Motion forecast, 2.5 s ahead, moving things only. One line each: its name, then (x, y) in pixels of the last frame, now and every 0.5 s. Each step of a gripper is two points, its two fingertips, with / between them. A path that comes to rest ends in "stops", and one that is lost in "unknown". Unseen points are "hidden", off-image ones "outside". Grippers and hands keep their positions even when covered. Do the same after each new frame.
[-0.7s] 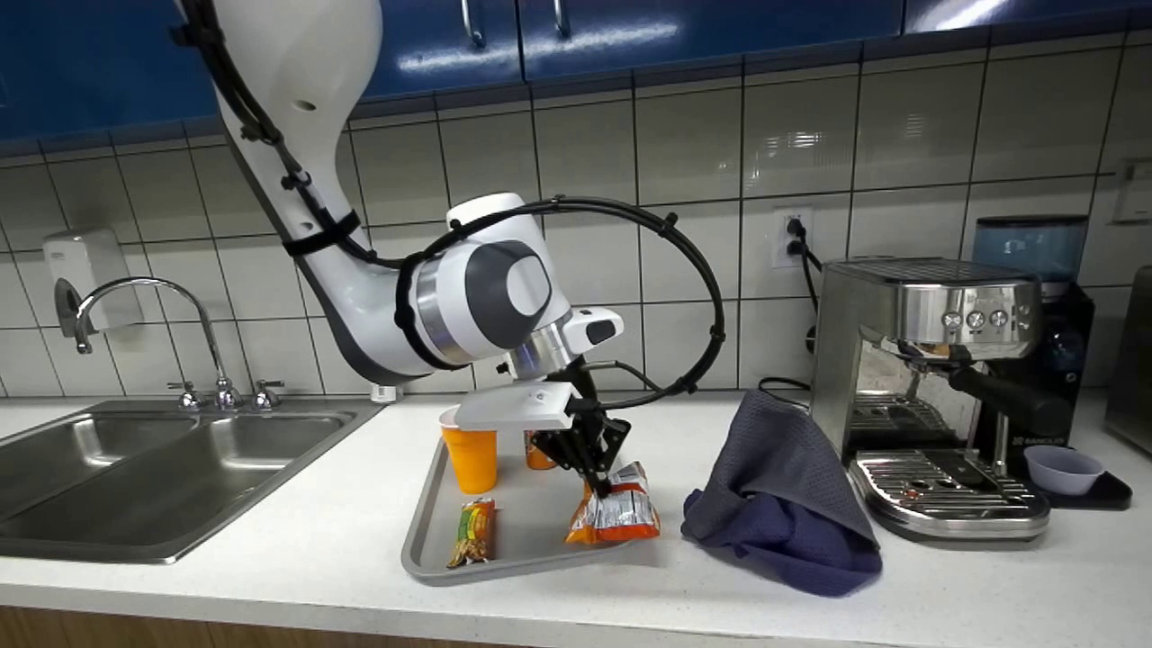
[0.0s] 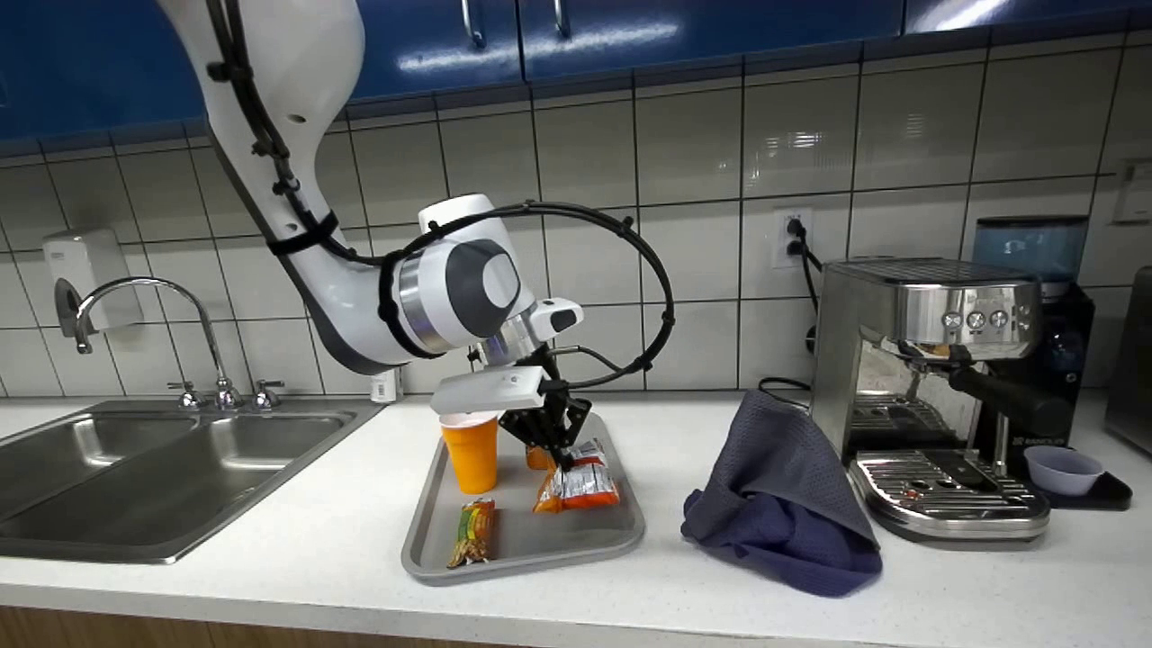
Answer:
gripper: (568, 468)/(567, 468) (555, 475)/(554, 475) (570, 470)/(538, 474) (558, 445)/(500, 455) (548, 431)/(487, 444) (527, 423)/(462, 439)

